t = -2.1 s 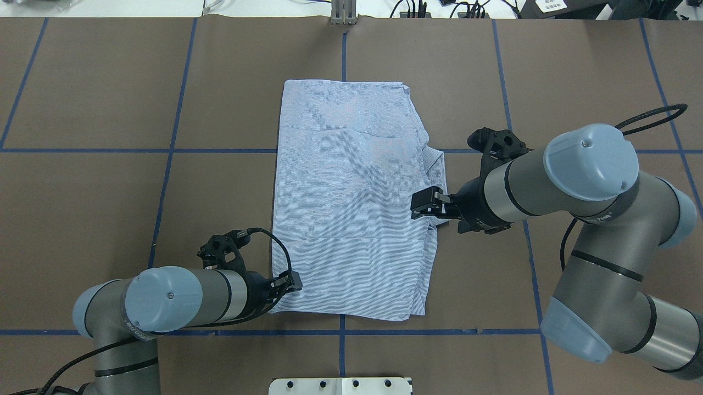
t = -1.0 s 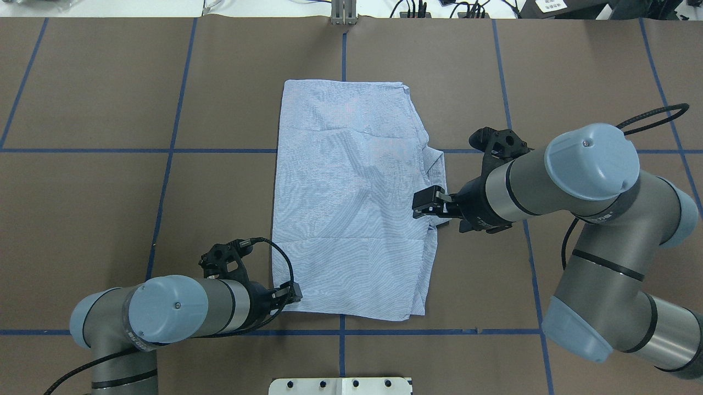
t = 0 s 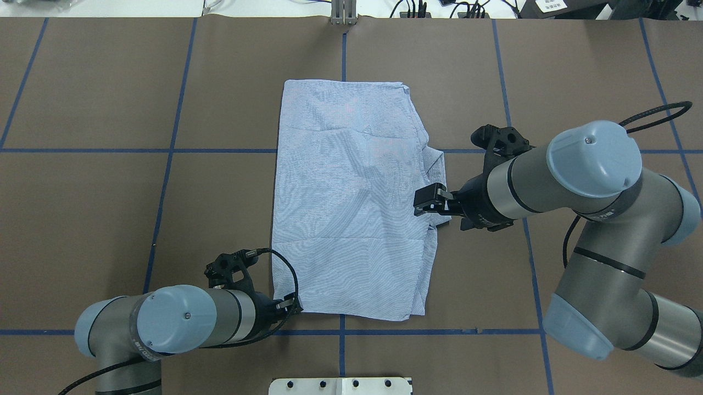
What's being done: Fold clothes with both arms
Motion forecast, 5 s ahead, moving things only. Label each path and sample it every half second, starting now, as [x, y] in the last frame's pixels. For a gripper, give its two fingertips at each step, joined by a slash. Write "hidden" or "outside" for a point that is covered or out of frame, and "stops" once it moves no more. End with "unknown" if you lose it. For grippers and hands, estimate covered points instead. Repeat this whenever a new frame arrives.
robot's left gripper: [275, 316]/[298, 307] [276, 316]/[295, 309] [273, 313]/[293, 305] [272, 312]/[292, 304] [275, 310]/[289, 305] [282, 306]/[283, 305] [284, 299]/[284, 299] stops
robot's right gripper: [418, 211]/[460, 224] [419, 209]/[461, 222] [419, 208]/[461, 221] [420, 208]/[462, 221] [420, 208]/[462, 221] [420, 208]/[462, 221] [421, 211]/[463, 226] [407, 237]/[448, 253] [396, 270]/[436, 289] [396, 293]/[435, 313] [390, 291]/[428, 311]

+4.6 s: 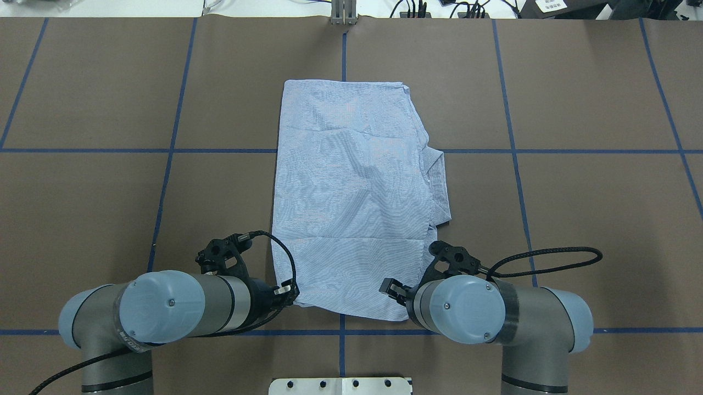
light blue striped shirt: [355, 201] [355, 201] [355, 201] [355, 201] [355, 201] [355, 201] [355, 201] [357, 202] [358, 201] [359, 205] [359, 215]
robot's right gripper: [394, 293]/[433, 314] [390, 290]/[427, 310] [395, 291]/[424, 307] [397, 293]/[423, 306] [399, 293]/[430, 309] [400, 295]/[431, 311] [401, 296]/[430, 311] [409, 300]/[421, 307] [414, 300]/[416, 301] [410, 298]/[412, 299] [403, 319]/[406, 320]

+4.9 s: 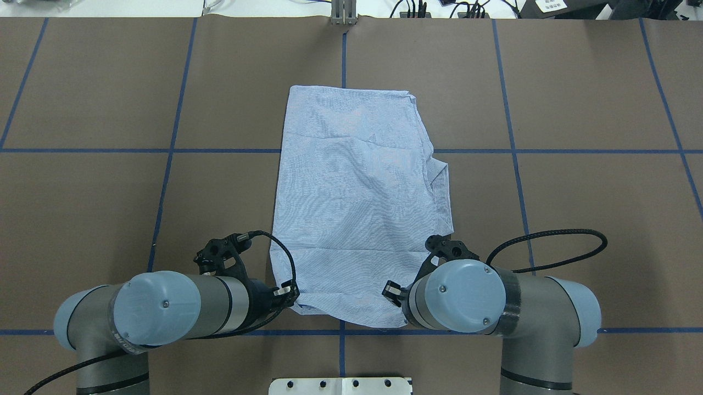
light blue striped shirt: [359, 208] [359, 245] [358, 281] [358, 295] [358, 283] [358, 272] [356, 264] [360, 256] [357, 252] [356, 247] [356, 241]
robot's left gripper: [288, 303]/[289, 303] [282, 331]/[283, 330] [278, 378]/[279, 378] outside [273, 368]/[274, 368] [283, 292]/[284, 292] [275, 238]/[276, 238] [282, 216]/[283, 216] [280, 204]/[281, 204] [280, 201]/[281, 200] [270, 200]/[291, 191]
robot's right gripper: [405, 313]/[407, 314] [406, 344]/[408, 345] [419, 377]/[421, 378] outside [431, 343]/[434, 344] [428, 288]/[430, 289] [419, 234]/[421, 236] [416, 209]/[418, 211] [403, 199]/[405, 200] [403, 190]/[405, 191] [393, 169]/[416, 187]

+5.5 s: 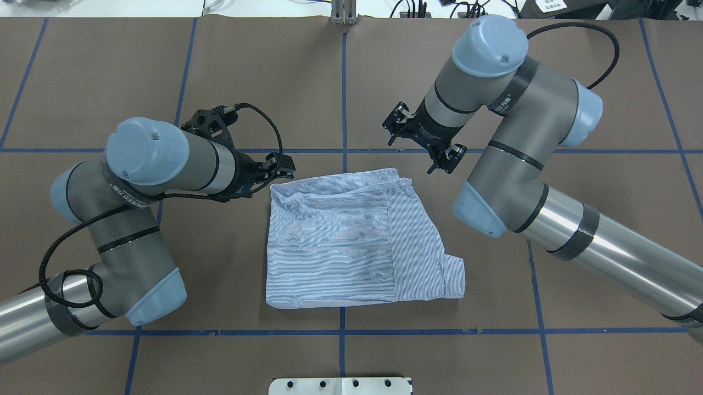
robot's left gripper: [252, 191]/[290, 175] [211, 159]/[250, 145] [135, 106]/[177, 97] [49, 65]/[94, 64] outside/[16, 54] outside outside outside outside outside outside
robot's right gripper: [394, 145]/[430, 170] [458, 116]/[500, 131] [566, 88]/[610, 88] [634, 68]/[677, 64] [689, 57]/outside [700, 76]/outside outside outside outside outside outside

